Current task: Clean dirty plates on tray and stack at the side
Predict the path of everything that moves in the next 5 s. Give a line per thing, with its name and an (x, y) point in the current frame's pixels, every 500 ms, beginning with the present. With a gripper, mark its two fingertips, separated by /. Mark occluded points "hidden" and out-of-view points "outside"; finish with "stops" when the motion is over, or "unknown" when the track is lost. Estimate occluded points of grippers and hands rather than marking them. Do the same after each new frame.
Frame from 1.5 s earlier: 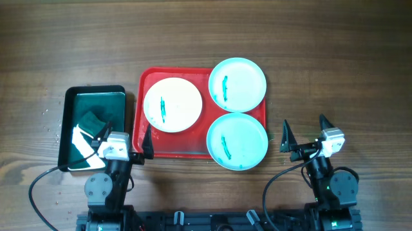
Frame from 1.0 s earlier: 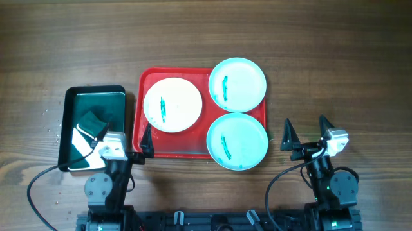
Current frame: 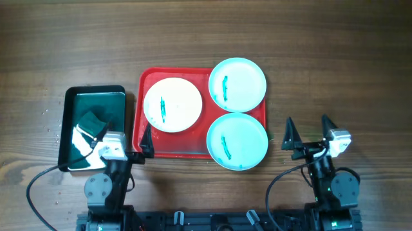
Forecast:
green sponge: (94, 126) (94, 126) (94, 126) (94, 126) (94, 126) (94, 126) (94, 126) (94, 126) (97, 129) (99, 125) (128, 101)
robot's left gripper: (113, 121)/(147, 123) (97, 110)/(137, 112) (115, 80)/(150, 78) (88, 96)/(119, 78) (77, 99)/(105, 77) (79, 100)/(104, 81) (87, 117)/(101, 103) (92, 132)/(99, 124) (92, 130)/(97, 125) (99, 129)/(99, 129) (124, 92)/(124, 92)
robot's right gripper: (289, 118)/(322, 115) (283, 104)/(318, 93) (257, 73)/(283, 71) (194, 94)/(211, 93) (195, 99)/(204, 99) (195, 101)/(196, 101) (195, 101)/(196, 101) (195, 101)/(196, 101) (195, 101)/(196, 101) (195, 102)/(195, 102) (196, 105)/(196, 105)

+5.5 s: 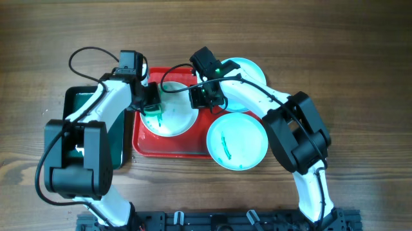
green sponge: (153, 105) (173, 110) (152, 116) (169, 112) (173, 100) (164, 116) (174, 104) (174, 103) (166, 109) (158, 114) (155, 113)
robot's left gripper: (154, 101)/(154, 101) (178, 109)/(178, 109) (149, 115)/(149, 115) (172, 111)/(172, 111) (166, 96)/(166, 96) (167, 118)/(167, 118) (188, 108)/(188, 108) (154, 103)/(154, 103) (179, 109)/(179, 109) (157, 114)/(157, 114) (160, 97)/(160, 97)

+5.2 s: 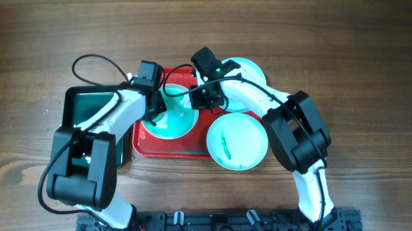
white plate: (169, 111) (170, 112) (175, 97) (179, 82) (179, 81) (191, 82) (258, 86) (300, 106) (301, 111) stops
pale green plate: (237, 141) (237, 141) (237, 141) (237, 141) (237, 141) (237, 141) (237, 141) (237, 141) (237, 141) (222, 139) (192, 124)
green sponge: (154, 112) (129, 88) (126, 89) (124, 90) (123, 90) (123, 90) (125, 91) stops
robot's left gripper: (149, 111)/(149, 111) (123, 79)/(123, 79) (116, 81)/(116, 81) (116, 81)/(116, 81) (116, 81)/(116, 81) (116, 81)/(116, 81) (119, 81)/(119, 81) stops
robot's right gripper: (196, 106)/(197, 106) (197, 106)/(198, 106) (203, 83)/(203, 83) (199, 78)/(199, 78) (198, 76)/(198, 76) (201, 92)/(201, 92) (309, 74)/(309, 74) (327, 125)/(329, 127) (272, 115)/(285, 119) (260, 141)/(265, 141) (218, 116)/(218, 116)

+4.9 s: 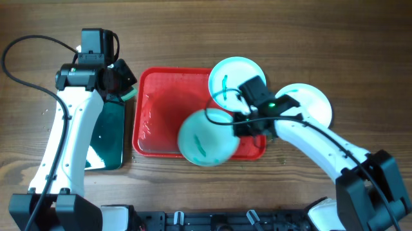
pale green plate: (209, 137) (180, 119) (177, 123) (174, 121) (172, 119) (171, 117) (175, 116) (178, 117) (176, 124) (172, 123) (171, 121)
green sponge: (126, 91) (126, 91) (132, 93) (145, 101) (161, 113) (176, 123) (185, 117) (193, 113) (183, 126) (166, 117) (168, 113)
robot's left gripper: (122, 82)/(122, 82) (122, 82)/(122, 82) (122, 83)/(122, 83) (151, 99)/(151, 99) (166, 114)/(166, 114) (171, 123)/(171, 123) (161, 100)/(161, 100) (201, 117)/(201, 117) (165, 120)/(165, 120) (172, 100)/(172, 100) (190, 129)/(190, 129)
robot's right gripper: (239, 130)/(239, 130) (207, 121)/(211, 121) (204, 118)/(207, 117) (202, 118)/(202, 118) (202, 117)/(202, 117) (198, 117)/(198, 117) (202, 114)/(202, 114) (205, 113)/(205, 113) (201, 116)/(201, 116) (202, 113)/(203, 113) (200, 116)/(200, 116)

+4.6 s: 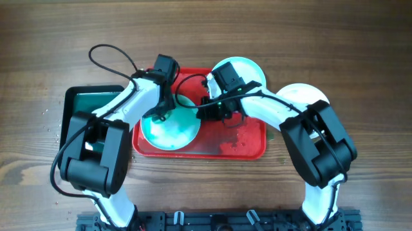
pale green plate: (171, 122) (171, 120) (172, 119) (174, 116) (184, 110) (194, 104) (199, 87) (194, 98) (234, 111) (304, 104) (301, 110)
green sponge: (160, 113) (170, 113) (180, 113) (185, 111) (168, 96) (152, 81) stops
robot's left gripper: (156, 109)/(156, 109) (194, 121)/(194, 121) (151, 123)/(151, 123) (185, 106)/(185, 106) (140, 68)/(140, 68) (150, 73)/(150, 73) stops
robot's right gripper: (199, 116)/(199, 116) (201, 115)/(201, 115) (197, 117)/(197, 117) (201, 114)/(201, 114) (194, 118)/(198, 118) (226, 102)/(226, 102) (219, 83)/(220, 83) (225, 82)/(225, 82) (269, 88)/(269, 88) (326, 115)/(335, 124) (254, 88)/(263, 92)

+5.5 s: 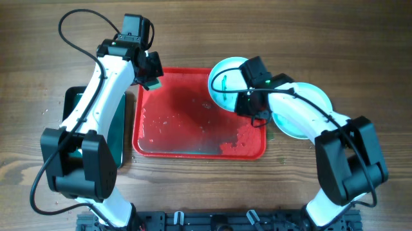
pale blue plate: (237, 85) (229, 85) (201, 106) (201, 105) (198, 105) (194, 105) (191, 105) (191, 105) (191, 108) stops
green sponge: (152, 81) (152, 81) (152, 81) (152, 81) (161, 90) (170, 100) (178, 110) (188, 108) (187, 117) (177, 108) (195, 114)
robot's left gripper: (150, 74)/(150, 74) (150, 74)/(150, 74) (150, 74)/(150, 74) (150, 74)/(150, 74) (171, 91)/(171, 91) (185, 112)/(185, 112) (177, 106)/(177, 106) (178, 101)/(179, 101) (198, 112)/(198, 112) (170, 103)/(170, 103) (198, 123)/(198, 123)
robot's right gripper: (241, 111)/(248, 113) (238, 108)/(247, 110) (218, 117)/(229, 117) (214, 92)/(225, 89) (211, 111)/(211, 111) (217, 106)/(217, 106) stops

